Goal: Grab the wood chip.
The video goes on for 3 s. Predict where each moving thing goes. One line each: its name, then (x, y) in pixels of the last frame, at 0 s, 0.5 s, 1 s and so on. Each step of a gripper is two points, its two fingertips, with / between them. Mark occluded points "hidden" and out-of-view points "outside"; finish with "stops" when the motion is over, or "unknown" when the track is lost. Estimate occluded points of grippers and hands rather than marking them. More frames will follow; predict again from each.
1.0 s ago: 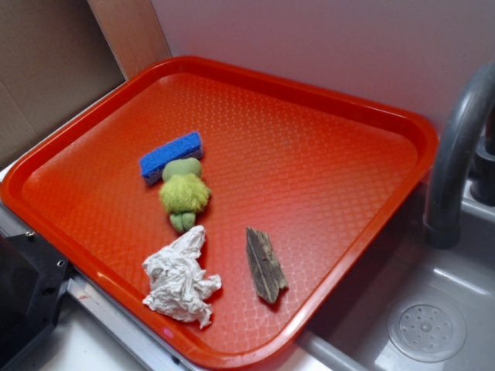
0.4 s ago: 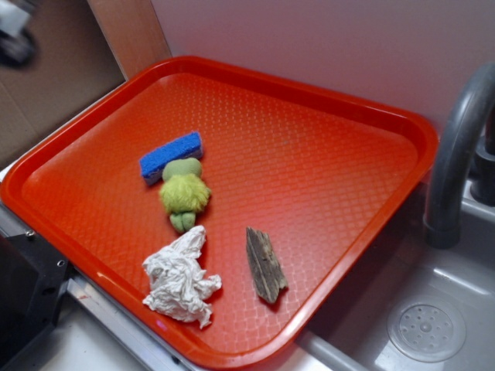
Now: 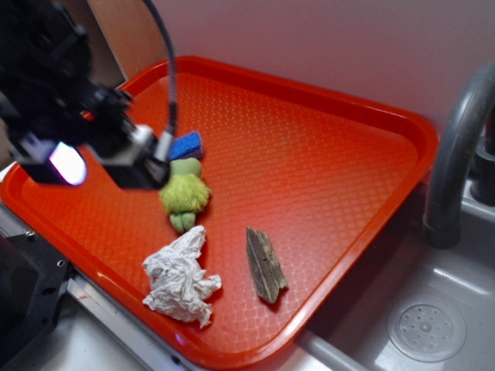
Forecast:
brown wood chip: (265, 264) (265, 264) (265, 264) (255, 265) (220, 243) (144, 163) (62, 62)
robot's right gripper: (83, 169)/(147, 173) (199, 245)/(268, 250) (231, 257)/(300, 262) (238, 263)/(289, 269) (241, 261)/(275, 267) (167, 134)/(185, 145) (70, 3)/(89, 10)

